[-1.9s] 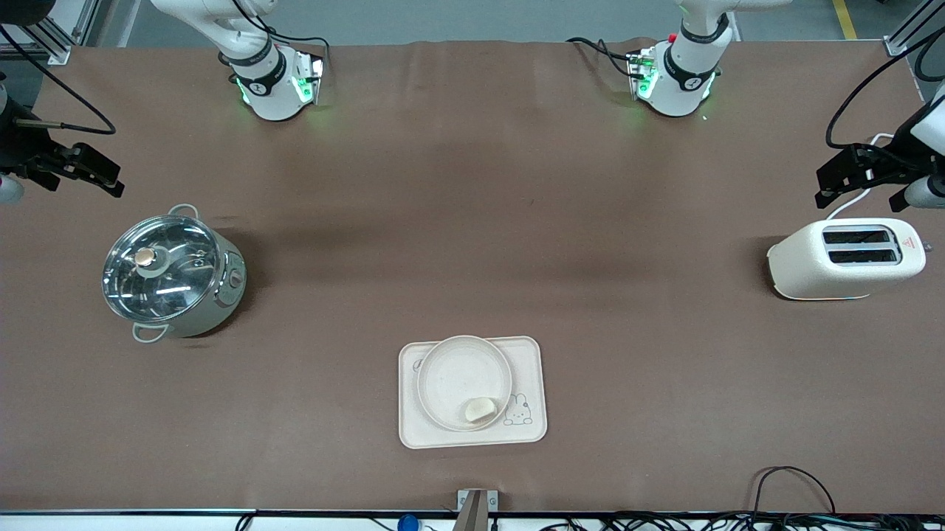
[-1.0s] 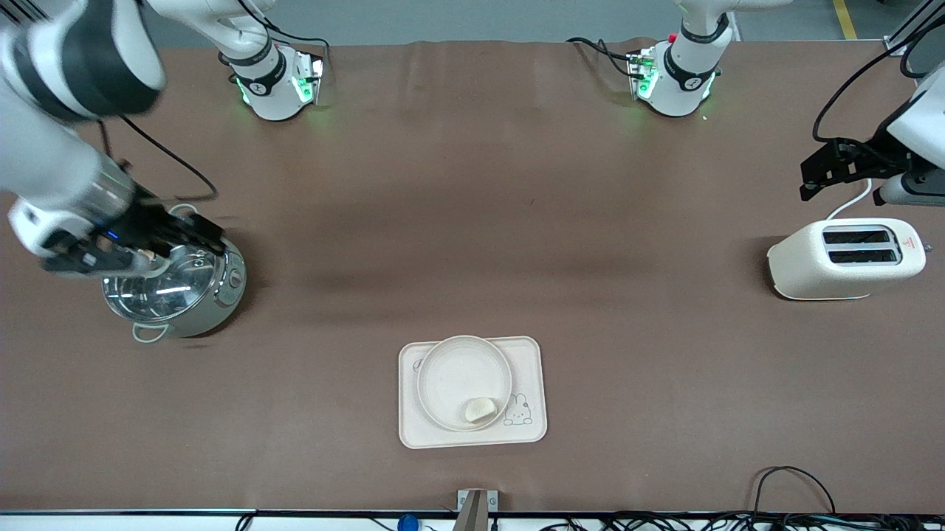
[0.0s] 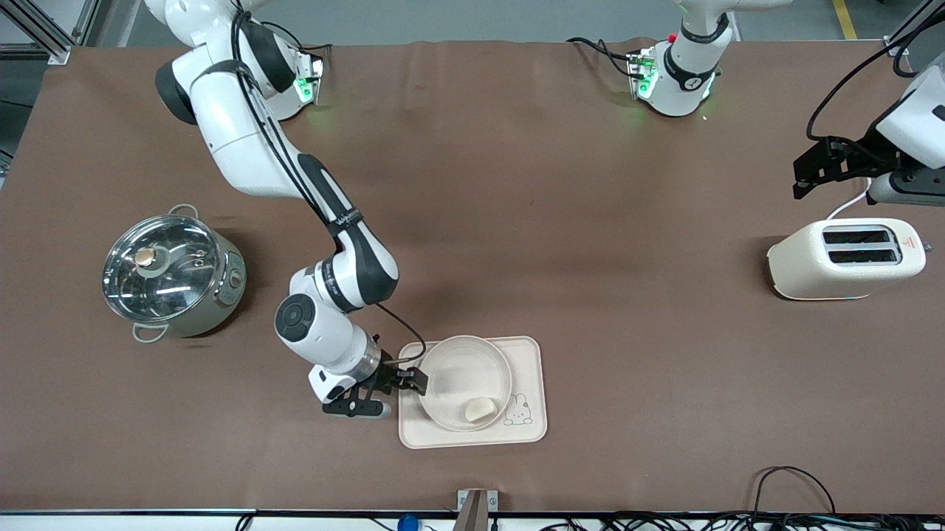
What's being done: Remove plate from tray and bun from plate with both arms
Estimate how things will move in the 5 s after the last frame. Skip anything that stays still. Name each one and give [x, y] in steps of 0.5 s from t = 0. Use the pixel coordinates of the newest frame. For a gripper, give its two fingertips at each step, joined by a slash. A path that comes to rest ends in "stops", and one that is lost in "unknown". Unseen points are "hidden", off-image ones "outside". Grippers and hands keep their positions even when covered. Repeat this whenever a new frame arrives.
round cream plate: [465, 382] [467, 384] [469, 386] [472, 390] [482, 338] [476, 316] [465, 303] [459, 296] stops
small white bun: [480, 410] [482, 412] [484, 414] [486, 414] [497, 359] [490, 333] [479, 317] [480, 308] stops
robot's left gripper: [798, 194]/[865, 200] [798, 194]/[865, 199] [798, 194]/[865, 199] [798, 194]/[866, 199] [799, 194]/[866, 199] [799, 194]/[866, 199] [799, 194]/[866, 199] [797, 193]/[864, 198] [692, 204]/[751, 204] [514, 281]/[561, 275] [470, 301]/[511, 302]
robot's right gripper: [389, 390]/[423, 391] [406, 395]/[425, 395] [427, 392]/[433, 392] [424, 399]/[426, 399] [447, 342]/[449, 342] [421, 300]/[426, 300] [403, 298]/[427, 298] [254, 294]/[297, 292] [120, 280]/[169, 283] [2, 220]/[64, 225] [20, 219]/[83, 222]

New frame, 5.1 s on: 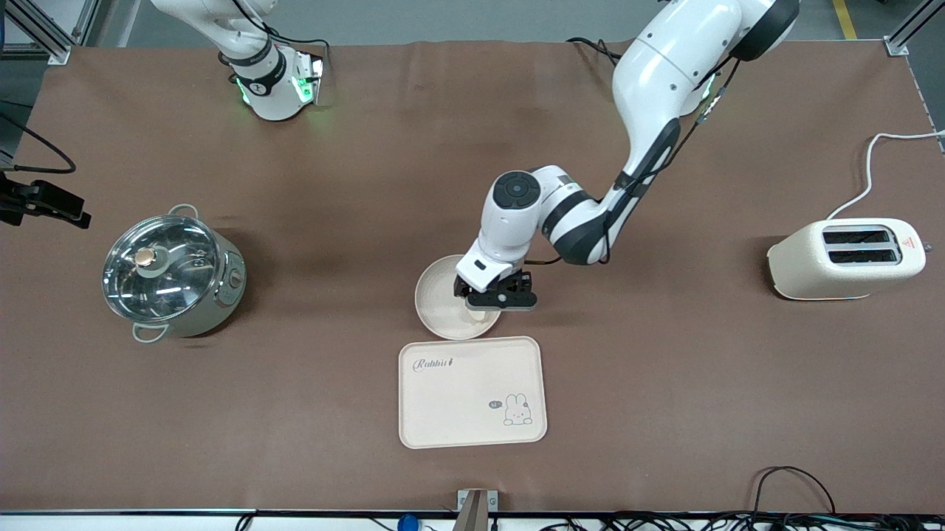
round cream plate: [459, 296] [459, 297] [462, 299] [467, 302] [483, 305] stops
small white bun: [480, 308] [480, 308] [488, 313] [495, 317] hidden [658, 357] [665, 355] [660, 355] stops
robot's left gripper: [466, 302]/[507, 302] [455, 299]/[493, 300] [467, 302]/[478, 303] [505, 320]/[509, 320] [607, 342]/[611, 342] [660, 351]/[663, 352] [666, 351]/[687, 360] [689, 346]/[735, 362] [733, 304]/[788, 316] [764, 224]/[828, 230] [781, 178]/[846, 174]
robot's right gripper: [23, 220]/[85, 222] [45, 222]/[105, 222] [63, 186]/[127, 184] [49, 160]/[112, 163] [48, 143]/[111, 146] [64, 99]/[126, 102] [52, 124]/[116, 129] [47, 179]/[111, 184] outside/[58, 173] [0, 150]/[61, 157] [13, 166]/[75, 171]

